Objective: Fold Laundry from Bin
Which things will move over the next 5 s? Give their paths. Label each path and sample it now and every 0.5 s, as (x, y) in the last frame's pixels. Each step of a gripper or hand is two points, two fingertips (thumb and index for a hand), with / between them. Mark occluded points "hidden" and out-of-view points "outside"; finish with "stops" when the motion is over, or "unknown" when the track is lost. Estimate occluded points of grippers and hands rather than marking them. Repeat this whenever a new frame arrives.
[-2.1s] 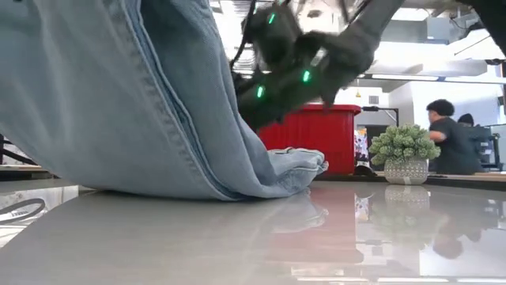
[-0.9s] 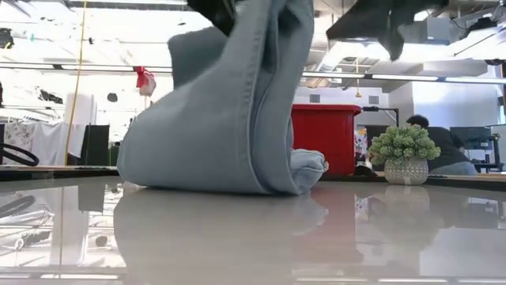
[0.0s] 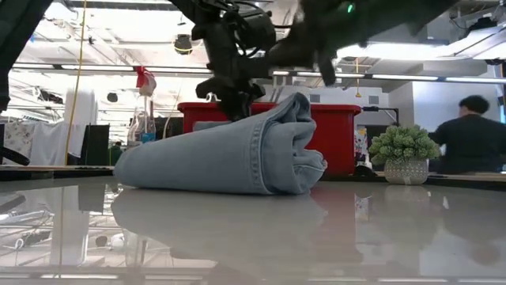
light blue jeans: (231, 154) (241, 160) (255, 162) (255, 162) (258, 162) (258, 162) (258, 162) (260, 164) stops
robot's left gripper: (248, 133)/(247, 133) (250, 104)/(246, 105) (242, 108)/(244, 107) (244, 137)/(246, 138) (226, 159)/(227, 159) (234, 122)/(234, 122) (240, 146)/(240, 146) (246, 129)/(246, 129) (236, 32)/(236, 32) (218, 35)/(218, 35) (222, 61)/(222, 61)
robot's right gripper: (261, 54)/(262, 54) (296, 143)/(296, 143) (294, 142)/(294, 142) (289, 109)/(289, 109) (293, 168)/(293, 168) (287, 96)/(287, 97) (292, 128)/(292, 128) (291, 102)/(291, 103) (280, 46)/(280, 47) (285, 104)/(289, 108) (279, 133)/(289, 142)

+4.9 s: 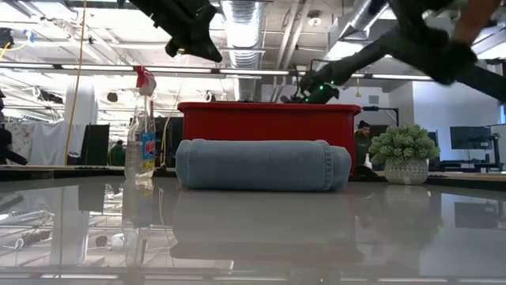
black garment: hidden hidden (281, 101) (283, 60) (298, 29) (301, 77) (307, 107) hidden hidden hidden hidden
human hand on the right: (478, 24)/(457, 44) (463, 24)/(423, 4) outside outside outside outside outside outside outside outside outside
robot's left gripper: (220, 60)/(220, 60) (223, 61)/(223, 61) (222, 63)/(222, 63) (222, 63)/(222, 63) (224, 61)/(224, 61) (221, 63)/(221, 63) (219, 64)/(219, 64) (219, 64)/(219, 64) (233, 32)/(233, 32) (248, 75)/(252, 73) (231, 79)/(238, 77)
robot's right gripper: (279, 127)/(289, 136) (285, 139)/(287, 141) (281, 61)/(281, 62) outside outside (293, 40)/(294, 40) (296, 99)/(302, 101) (281, 100)/(291, 106) (281, 109)/(291, 117) (275, 110)/(285, 119) (266, 107)/(276, 116)

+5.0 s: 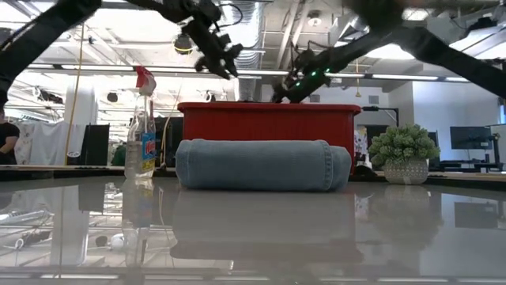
human hand on the right: outside outside (474, 83)/(463, 40) outside outside outside (443, 41)/(433, 12) (463, 109)/(406, 56) (460, 114)/(388, 68) (433, 48)/(389, 38) outside
robot's left gripper: (231, 79)/(238, 77) (225, 75)/(232, 74) (234, 71)/(241, 69) (223, 69)/(230, 70) (209, 48)/(216, 48) (197, 39)/(204, 39) (206, 44)/(213, 45) (227, 54)/(235, 52) stops
robot's right gripper: (266, 107)/(276, 116) (282, 155)/(294, 160) (305, 174)/(312, 177) (289, 91)/(289, 92) (262, 48)/(263, 48) (226, 73)/(229, 80) (262, 86)/(270, 102) (288, 141)/(302, 151) (285, 156)/(296, 166) (277, 131)/(277, 132) (281, 76)/(281, 77)

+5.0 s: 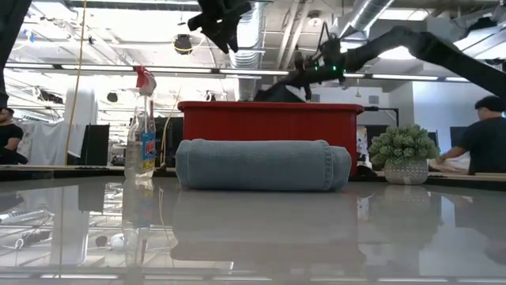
dark blue jeans: (277, 115) hidden hidden hidden (296, 157) (286, 164) (275, 170) (269, 174) (268, 169) (265, 156) (261, 145)
robot's left gripper: (228, 51)/(235, 50) (205, 21)/(212, 20) (210, 4)/outside (206, 7)/outside (184, 8)/outside (187, 19)/(188, 3) (254, 48)/(257, 38) (283, 104)/(288, 95) (278, 118)/(280, 110) (233, 2)/(233, 0) outside
robot's right gripper: (281, 76)/(281, 77) outside outside outside outside outside (393, 84)/(399, 105) (391, 142)/(398, 157) (392, 140)/(395, 153) (384, 91)/(377, 119) (374, 52)/(345, 65)

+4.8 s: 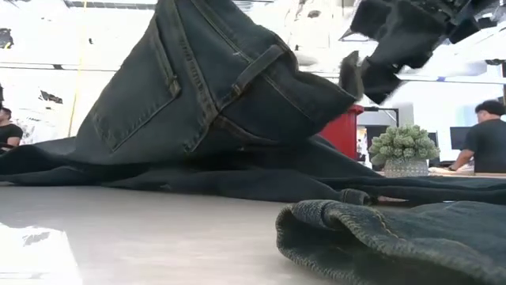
dark blue jeans: (263, 146) (259, 144) (259, 145) (259, 144) (270, 131) (282, 117) (275, 119) (267, 123) (263, 119) (261, 114) (259, 109)
robot's left gripper: outside outside outside outside outside outside outside outside (181, 39)/(182, 37) outside outside
robot's right gripper: (368, 45)/(352, 75) (382, 102)/(351, 92) (393, 133)/(364, 122) (369, 148)/(351, 138) outside outside outside (354, 20)/(355, 21) (391, 59)/(392, 61) (423, 9)/(419, 13) outside

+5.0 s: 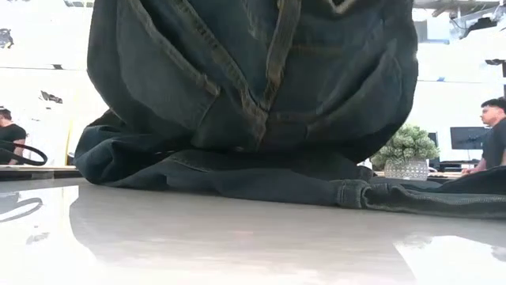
dark blue jeans: (259, 109) (258, 115) (258, 122) (257, 131) (253, 135) (236, 121) (236, 121) (238, 122) (240, 125) (242, 128) (244, 131)
robot's left gripper: outside outside (181, 16)/(182, 16) (227, 53)/(229, 52) outside outside outside outside outside outside (262, 5)/(263, 3)
robot's right gripper: outside outside (332, 37)/(334, 38) (303, 58)/(305, 60) (280, 13)/(282, 18) outside outside outside outside outside/(261, 14) outside/(252, 19)

